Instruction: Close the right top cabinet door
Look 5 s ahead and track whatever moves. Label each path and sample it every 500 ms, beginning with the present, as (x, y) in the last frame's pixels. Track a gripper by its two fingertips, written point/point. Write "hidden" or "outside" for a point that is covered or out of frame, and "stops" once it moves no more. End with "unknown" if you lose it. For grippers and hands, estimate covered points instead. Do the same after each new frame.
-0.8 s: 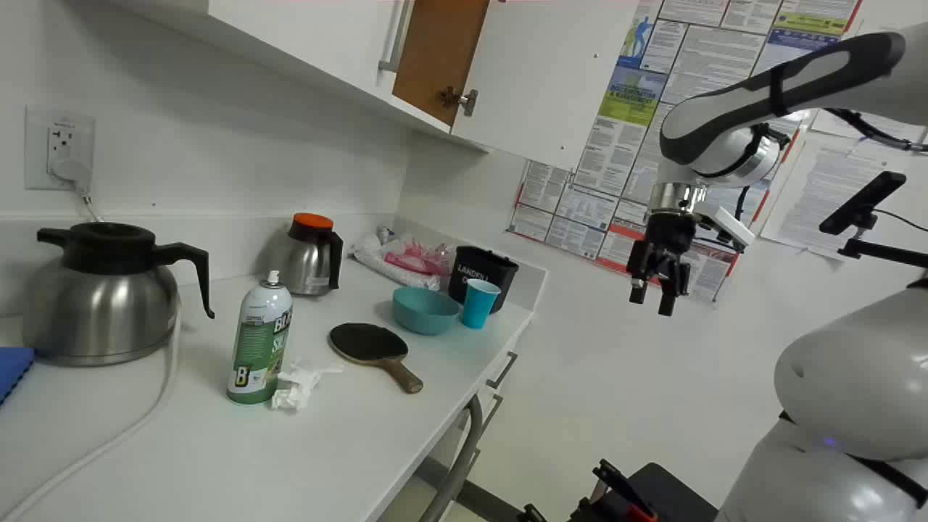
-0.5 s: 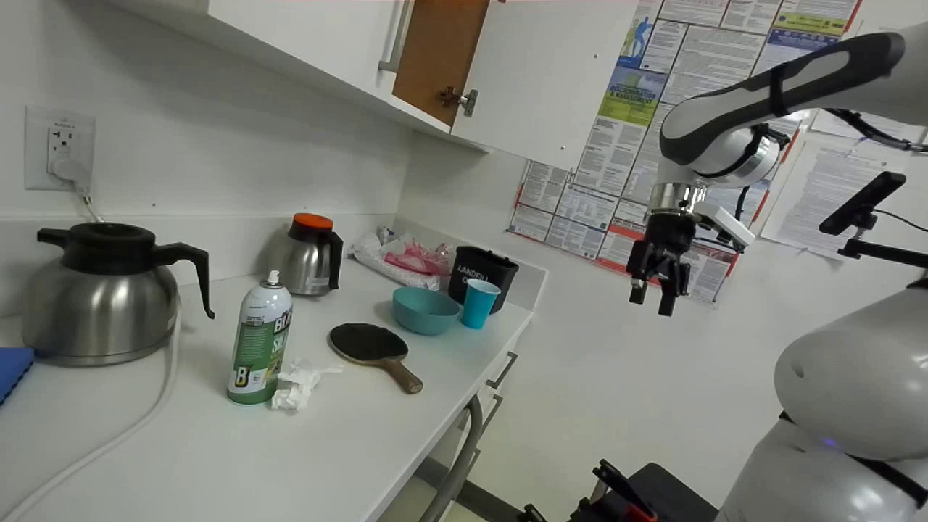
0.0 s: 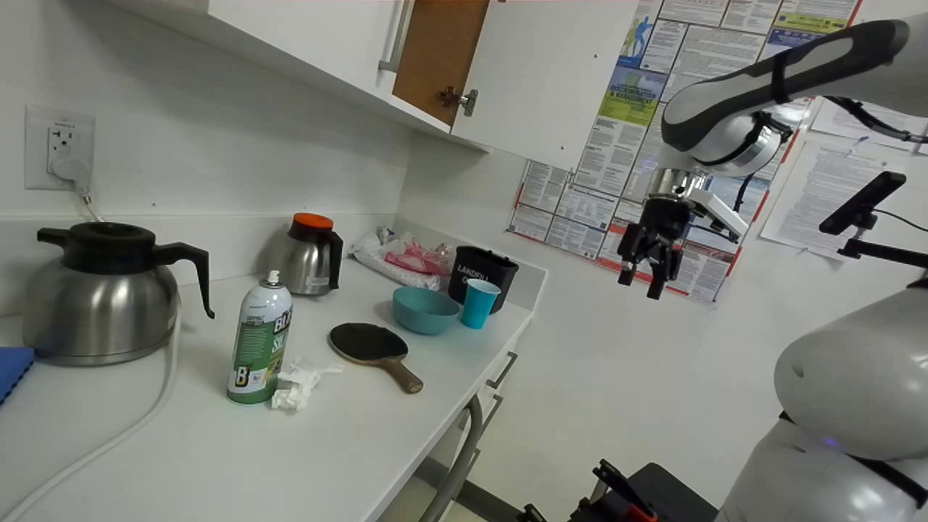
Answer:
white cabinet door: (541, 74) (541, 74) (541, 74) (541, 74) (541, 74) (541, 74) (541, 74) (541, 74) (541, 74) (532, 72) (518, 69)
gripper: (649, 297)/(623, 285) (624, 223)/(598, 197) (615, 176)/(593, 145) (614, 175)/(592, 143) (607, 169)/(592, 137) (611, 159)/(605, 129) (603, 147)/(605, 121) (588, 140)/(590, 131) (580, 132)/(580, 132) (575, 124)/(575, 124) (558, 109)/(558, 108)

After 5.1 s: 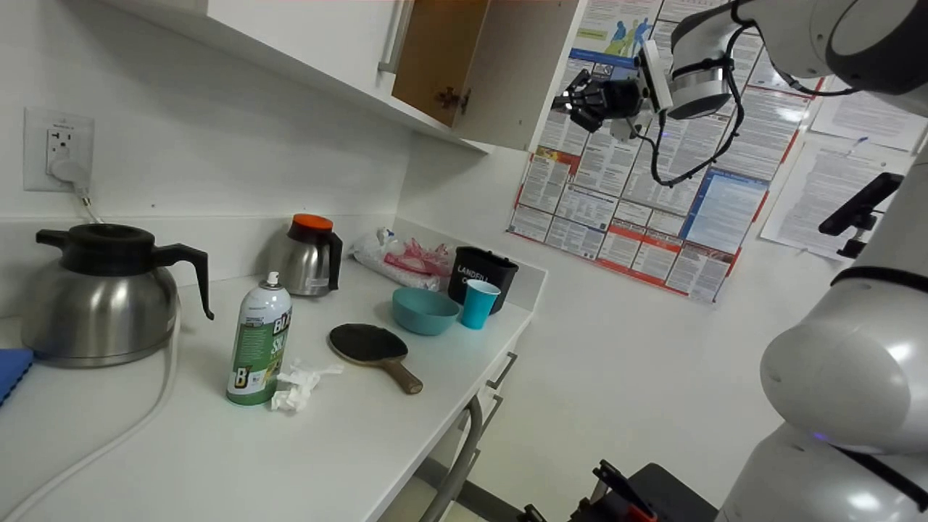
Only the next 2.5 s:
white cabinet door: (515, 68) (483, 63) (448, 59) stops
gripper: (550, 103)/(550, 103) (500, 84)/(500, 84) (435, 69)/(435, 69) (421, 81)/(421, 81) (489, 136)/(489, 135) (557, 174)/(556, 174)

